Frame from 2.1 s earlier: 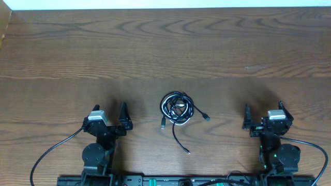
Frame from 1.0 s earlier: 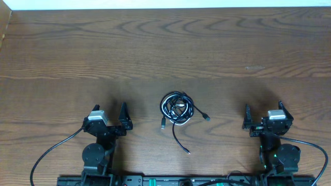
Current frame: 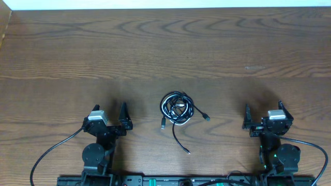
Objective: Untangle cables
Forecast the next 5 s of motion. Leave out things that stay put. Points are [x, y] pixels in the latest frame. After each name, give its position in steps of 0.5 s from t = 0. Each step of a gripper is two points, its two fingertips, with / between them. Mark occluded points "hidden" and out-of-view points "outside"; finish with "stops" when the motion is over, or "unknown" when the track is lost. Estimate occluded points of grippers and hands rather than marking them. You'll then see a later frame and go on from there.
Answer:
robot's left gripper: [98, 105]/[124, 104] [98, 105]/[124, 104] [98, 105]/[124, 104] [104, 105]/[130, 106] [105, 104]/[133, 107] [125, 101]/[150, 100] [146, 107]/[157, 105] [160, 109]/[174, 109] [169, 108]/[183, 111] stops
robot's right gripper: [247, 105]/[277, 102] [247, 105]/[277, 102] [247, 105]/[277, 103] [237, 107]/[262, 103] [233, 109]/[259, 99] [227, 96]/[250, 92] [227, 94]/[234, 96] [218, 97]/[227, 100] [204, 98]/[223, 102] [210, 98]/[231, 101] [211, 98]/[232, 101]

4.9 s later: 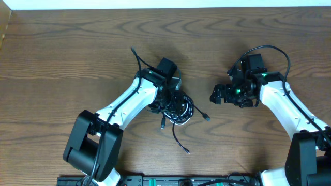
black cable: [178, 110] [178, 110] [184, 115] [189, 119] [190, 121] [189, 122] [189, 122] [190, 122] stops
white cable: [177, 110] [177, 111] [183, 115] [189, 119] [191, 121] [190, 122] [189, 122] [190, 122] [191, 122] stops
robot's left gripper: [167, 109]/[181, 112] [172, 110]/[175, 111] [176, 111]/[177, 112] [186, 117]/[187, 118] [184, 120]/[184, 121] [180, 113]/[188, 122] [192, 108]/[196, 112] [199, 115]/[203, 120] [199, 116]/[202, 120] [199, 112]/[204, 118] [199, 105]/[205, 111]
robot's right gripper: [211, 98]/[232, 101] [211, 98]/[232, 101] [211, 96]/[232, 99] [208, 95]/[225, 97] [193, 101]/[205, 102] [192, 107]/[204, 109] [208, 103]/[216, 110] [212, 103]/[219, 111] [213, 103]/[219, 110] [214, 101]/[222, 109] [224, 98]/[233, 109]

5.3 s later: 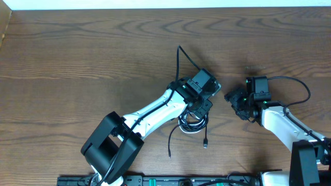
black cable: [192, 120] [192, 120] [192, 120] [191, 120] [191, 120] [191, 119] [192, 119] [192, 119] [190, 117] [183, 111] [179, 106]
white cable: [192, 120] [192, 120] [192, 120] [192, 120] [192, 120] [192, 120] [193, 119] [193, 119] [191, 117] [185, 109] [181, 104]
robot's left gripper: [200, 104]/[207, 109] [202, 104]/[206, 108] [205, 110]/[207, 112] [202, 107]/[206, 110] [200, 109]/[205, 112] [200, 110]/[204, 113] [200, 110]/[204, 113] [201, 110]/[205, 113] [202, 112]/[203, 112] [196, 98]/[197, 99] [187, 96]/[188, 97]
robot's right gripper: [228, 97]/[236, 109] [228, 97]/[236, 109] [228, 97]/[236, 109] [228, 98]/[236, 109] [228, 98]/[236, 109] [228, 98]/[236, 109] [228, 98]/[236, 109] [228, 98]/[236, 109] [228, 98]/[236, 109] [212, 98]/[221, 102] [200, 103]/[206, 103]

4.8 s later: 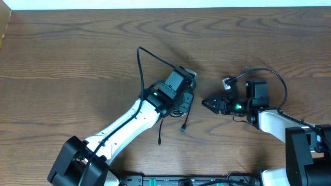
black cable: [178, 106] [180, 107] [181, 109] [185, 109] [187, 109] [189, 108] [188, 108] [187, 108] stops
white cable: [180, 104] [182, 105] [183, 107] [186, 107] [188, 107] [189, 107] [189, 106] [187, 106] stops
robot's left gripper: [186, 96]/[187, 96] [189, 98]/[190, 99] [190, 99]/[191, 99] [193, 101]/[194, 101] [192, 103]/[193, 103] [192, 104]/[192, 104] [193, 97]/[201, 101] [194, 97]/[205, 101] [197, 98]/[201, 100] [193, 90]/[200, 93] [196, 90]/[197, 91]
robot's right gripper: [203, 102]/[210, 103] [197, 104]/[203, 103] [190, 107]/[196, 105] [193, 108]/[198, 107] [203, 108]/[203, 108] [205, 107]/[205, 107] [199, 105]/[205, 106] [206, 106]/[215, 108] stops

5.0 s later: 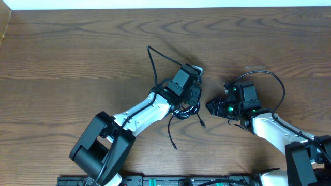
black cable: [185, 107] [185, 107] [185, 108] [182, 108] [183, 111] [186, 113] [188, 115] stops
white cable: [185, 106] [185, 106] [185, 107] [183, 106] [184, 109] [186, 112] [189, 114] stops
robot's left gripper: [196, 90]/[197, 91] [195, 91]/[196, 92] [194, 92]/[195, 92] [193, 94]/[194, 94] [194, 100]/[195, 100] [196, 104]/[196, 105] stops

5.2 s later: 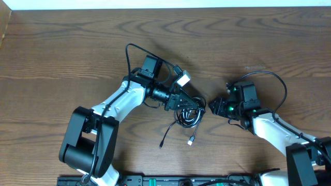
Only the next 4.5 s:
black cable: [189, 114] [188, 112] [188, 110] [188, 110] [187, 110] [188, 112] [191, 114] [193, 116] [193, 117] [196, 120]
white cable: [189, 113] [188, 111] [193, 108] [194, 107] [193, 108] [194, 109] [196, 112] [198, 115] [198, 116] [200, 118]
robot's left gripper: [197, 105]/[197, 105] [196, 104]/[196, 105] [193, 97]/[193, 98] [193, 97]/[193, 98] [192, 97]/[192, 98] [195, 100]/[195, 100] [195, 100]/[195, 100] [202, 107]/[202, 108] stops
robot's right gripper: [210, 105]/[219, 107] [210, 105]/[219, 108] [211, 105]/[219, 108] [211, 104]/[220, 108] [217, 103]/[225, 107] [213, 101]/[218, 104] [212, 100]/[215, 107] [212, 100]/[215, 107] [202, 104]/[208, 113] [206, 109]/[206, 109]

